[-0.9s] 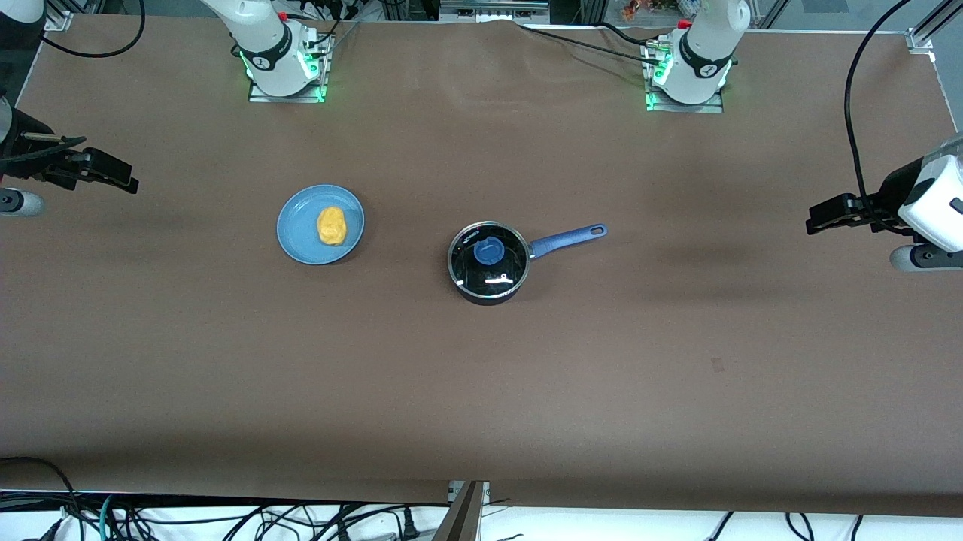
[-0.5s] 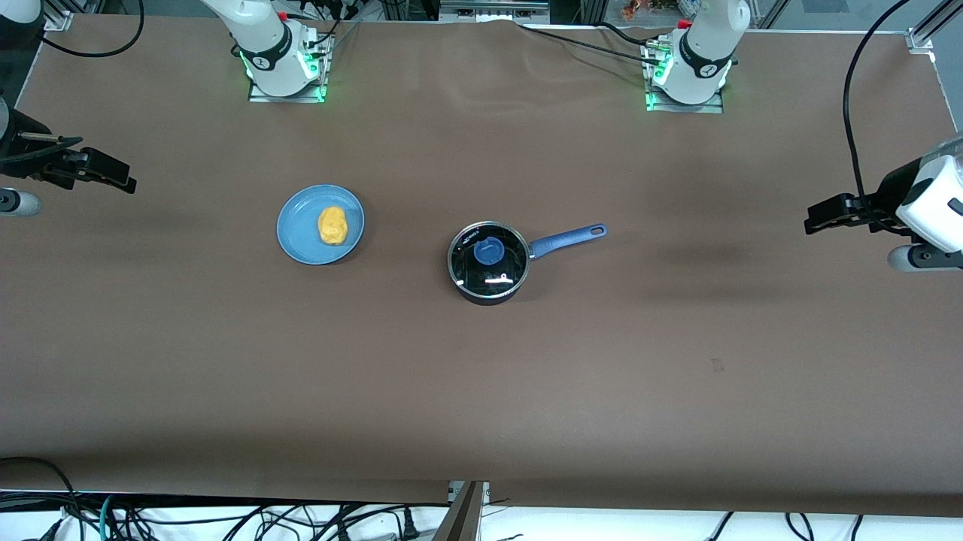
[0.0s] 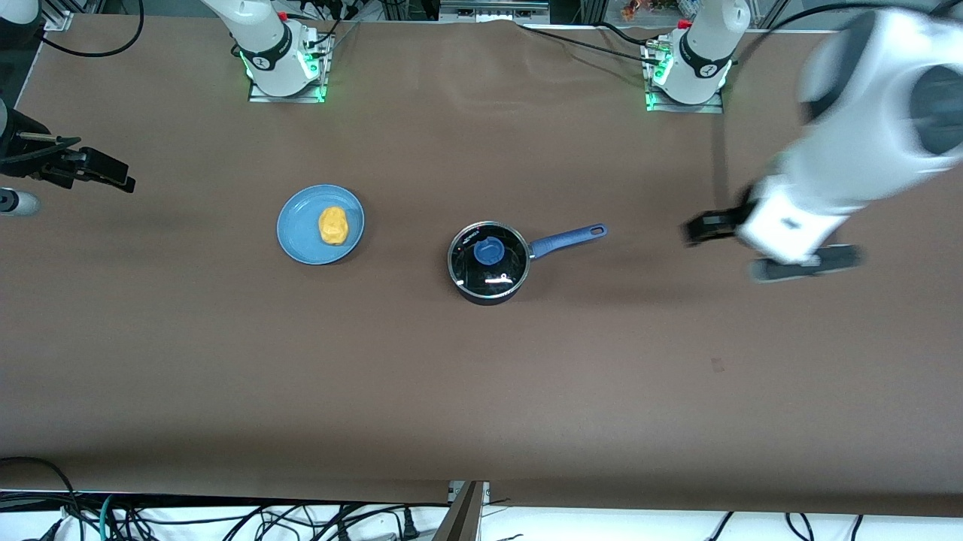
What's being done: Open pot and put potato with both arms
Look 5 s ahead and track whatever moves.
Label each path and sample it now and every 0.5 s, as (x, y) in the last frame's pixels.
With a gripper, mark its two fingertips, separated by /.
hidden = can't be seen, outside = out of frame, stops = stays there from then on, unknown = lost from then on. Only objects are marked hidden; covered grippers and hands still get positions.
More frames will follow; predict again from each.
glass lid with blue knob: (489, 260) (489, 260) (489, 260) (489, 260) (489, 260) (489, 260) (497, 265) (554, 289) (673, 309) (721, 311) (718, 305)
yellow potato: (333, 225) (333, 225) (333, 225) (333, 225) (333, 225) (333, 225) (333, 225) (328, 224) (309, 218) (349, 219) (439, 244)
robot's left gripper: (688, 241)/(742, 232) (526, 259)/(571, 244) (481, 260)/(521, 244) (472, 261)/(510, 244) (475, 262)/(507, 248) (474, 259)/(501, 248) (475, 263)/(502, 252) (536, 292)/(567, 283) (685, 316)/(717, 319) (721, 307)/(750, 313) (711, 300)/(744, 306)
robot's right gripper: (75, 183)/(132, 187) (117, 172)/(171, 173) (207, 199)/(258, 200) (285, 223)/(328, 224) (317, 224)/(355, 223) (316, 225)/(353, 224) (323, 226)/(348, 225) (320, 222)/(345, 222) (296, 209)/(326, 209) (323, 203)/(355, 206) (427, 233)/(456, 241)

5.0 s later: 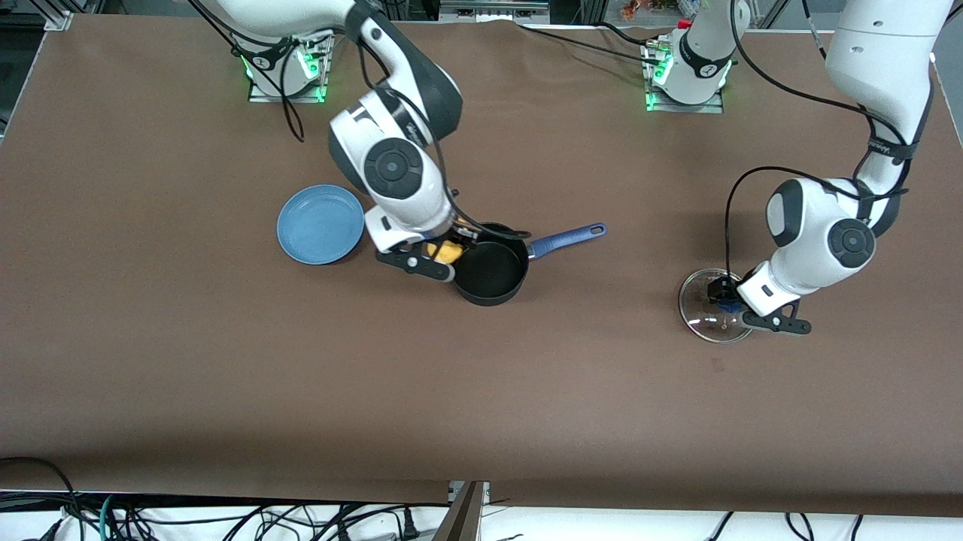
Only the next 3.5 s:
yellow potato: (445, 246) (467, 261) (478, 266) stops
robot's left gripper: (712, 300)/(747, 306) (750, 281)/(796, 288) (798, 238)/(854, 238) (810, 225)/(869, 224) stops
robot's right gripper: (432, 235)/(461, 244) (463, 252)/(489, 261) (470, 260)/(494, 268) (469, 261)/(496, 270) (464, 254)/(503, 267) (331, 253)/(381, 267) (169, 240)/(226, 245) (116, 198)/(169, 199)

